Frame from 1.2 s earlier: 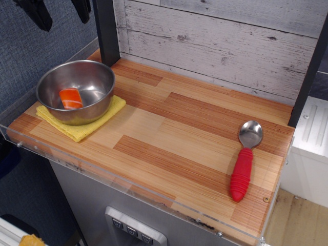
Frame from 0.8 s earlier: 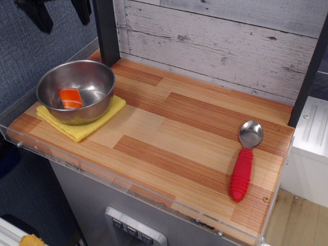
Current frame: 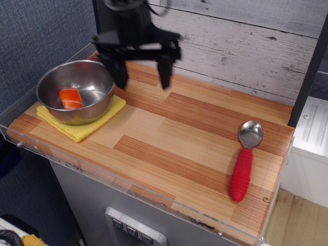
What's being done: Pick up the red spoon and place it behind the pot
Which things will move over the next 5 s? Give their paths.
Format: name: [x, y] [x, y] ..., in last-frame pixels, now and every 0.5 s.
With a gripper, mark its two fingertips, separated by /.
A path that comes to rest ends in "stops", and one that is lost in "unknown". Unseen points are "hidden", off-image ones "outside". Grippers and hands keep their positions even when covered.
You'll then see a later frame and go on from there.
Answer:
red-handled spoon: [245, 161] [245, 161] [245, 161] [245, 161] [245, 161] [245, 161] [245, 155] [244, 141] [234, 115] [211, 76] [184, 65]
black robot gripper: [122, 90]/[165, 89] [162, 108]/[207, 111] [193, 129]/[238, 135] [217, 151]/[262, 163] [222, 160]/[262, 173] [222, 167]/[257, 178] [224, 166]/[254, 175] [226, 154]/[254, 160] [222, 130]/[246, 131] [208, 93]/[228, 86] [187, 81]/[204, 72]

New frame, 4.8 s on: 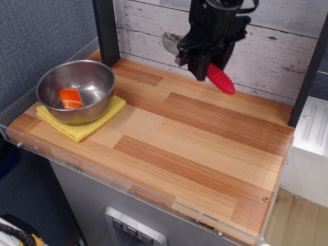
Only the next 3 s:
red-handled spoon: [198, 64] [162, 67] [153, 72] [151, 79] [152, 88] [153, 89] [153, 92]
black robot gripper: [200, 81]/[219, 72] [167, 82]/[181, 72] [159, 87]/[171, 76] [157, 93]/[169, 82] [157, 101]/[169, 91] [156, 102]/[169, 90] [150, 107]/[170, 90]

